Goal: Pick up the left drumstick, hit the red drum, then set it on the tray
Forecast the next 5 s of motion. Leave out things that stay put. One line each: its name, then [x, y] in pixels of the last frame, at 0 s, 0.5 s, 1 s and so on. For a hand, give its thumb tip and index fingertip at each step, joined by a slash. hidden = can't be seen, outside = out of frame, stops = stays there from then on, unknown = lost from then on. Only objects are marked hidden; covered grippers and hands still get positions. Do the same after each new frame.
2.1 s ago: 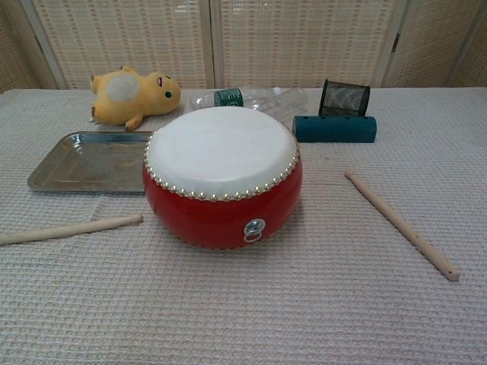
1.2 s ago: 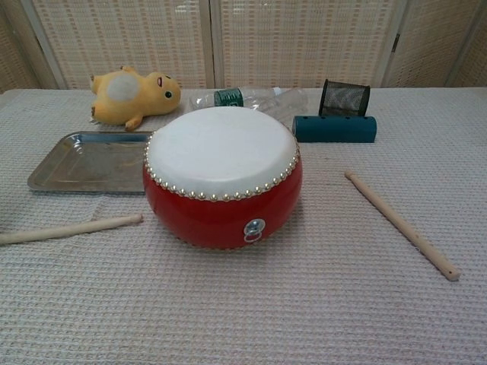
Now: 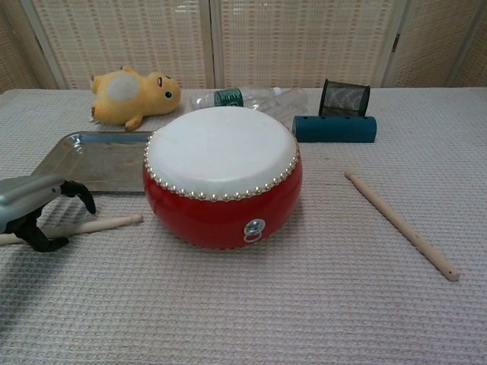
wooden drumstick: [62, 231] [61, 236] [61, 239] [62, 238] [60, 236] [55, 221] [51, 186] [34, 175] [25, 191] [24, 196] [39, 200]
five-fingered robot hand: [67, 240]/[94, 212] [66, 251]/[91, 227] [78, 252]/[99, 233] [87, 248]/[103, 233] [88, 246]/[100, 234] [82, 231]/[88, 213] [56, 185]/[56, 154] [25, 157]/[36, 147] [21, 153]/[45, 160] [39, 152]/[53, 162] [59, 155]/[65, 162]

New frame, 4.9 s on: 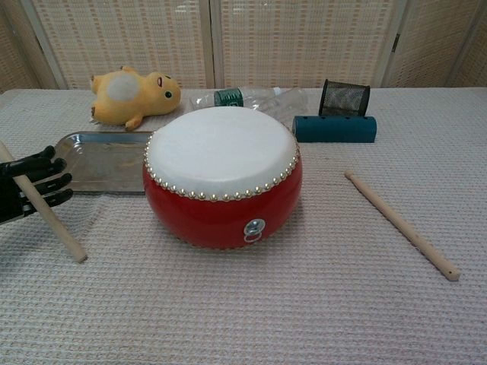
wooden drumstick: [37, 200] [46, 198] [50, 201] [50, 205] [47, 208] [46, 212] [54, 218] [60, 212] [69, 172] [101, 120] [130, 104]
five-fingered robot hand: [52, 150]/[62, 163] [83, 176]/[75, 160] [88, 198]/[81, 173] [91, 218]/[84, 186] [92, 233]/[76, 205] [96, 254]/[64, 233] [99, 275]/[65, 256] [89, 271]/[53, 255] [81, 225]/[48, 207] [93, 154]/[75, 134] [112, 122]/[109, 105]

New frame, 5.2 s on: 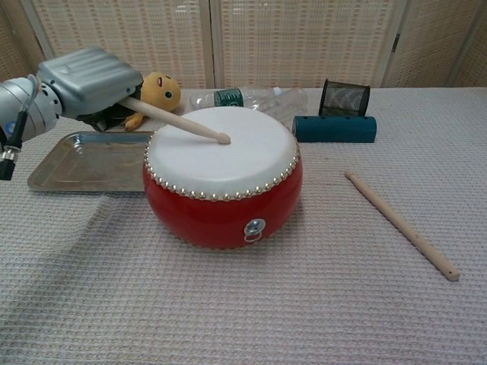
wooden drumstick: [140, 107] [147, 111] [145, 114] [139, 113] [133, 121] [128, 116] [126, 111] [126, 95] [126, 87] [129, 103] [88, 87]
five-fingered robot hand: [122, 120]/[124, 105] [132, 130]/[126, 114] [131, 132]/[125, 115] [127, 131]/[119, 114] [122, 138]/[116, 124] [119, 132]/[110, 116] [119, 130]/[108, 113] [122, 118]/[105, 97] [123, 113]/[105, 90] [119, 120]/[108, 103] [80, 114]/[68, 94]

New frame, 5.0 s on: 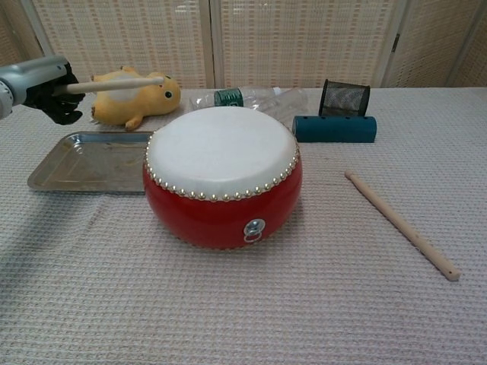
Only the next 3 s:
wooden drumstick: [88, 87] [86, 110] [102, 127] [105, 132] [113, 149] [121, 171] [119, 173]
five-fingered robot hand: [80, 114]/[68, 94] [75, 132]/[70, 115] [88, 140]/[104, 120] [92, 147]/[118, 112] [91, 146]/[115, 103] [74, 135]/[95, 85] [13, 110]/[32, 49]

